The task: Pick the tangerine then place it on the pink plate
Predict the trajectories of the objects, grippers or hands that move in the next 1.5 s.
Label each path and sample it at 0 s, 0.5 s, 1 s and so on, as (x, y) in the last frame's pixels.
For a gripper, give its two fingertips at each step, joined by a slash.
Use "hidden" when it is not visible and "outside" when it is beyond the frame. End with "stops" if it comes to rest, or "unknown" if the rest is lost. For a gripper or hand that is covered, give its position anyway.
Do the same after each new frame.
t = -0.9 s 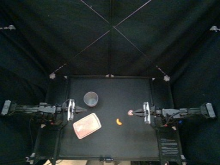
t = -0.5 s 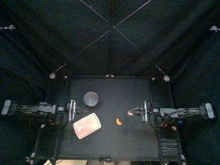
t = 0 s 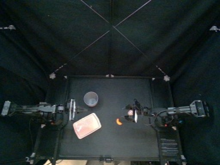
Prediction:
right gripper: (122, 109)/(121, 119) (121, 116)/(118, 124) (120, 118)/(117, 126) (120, 119)/(117, 126)

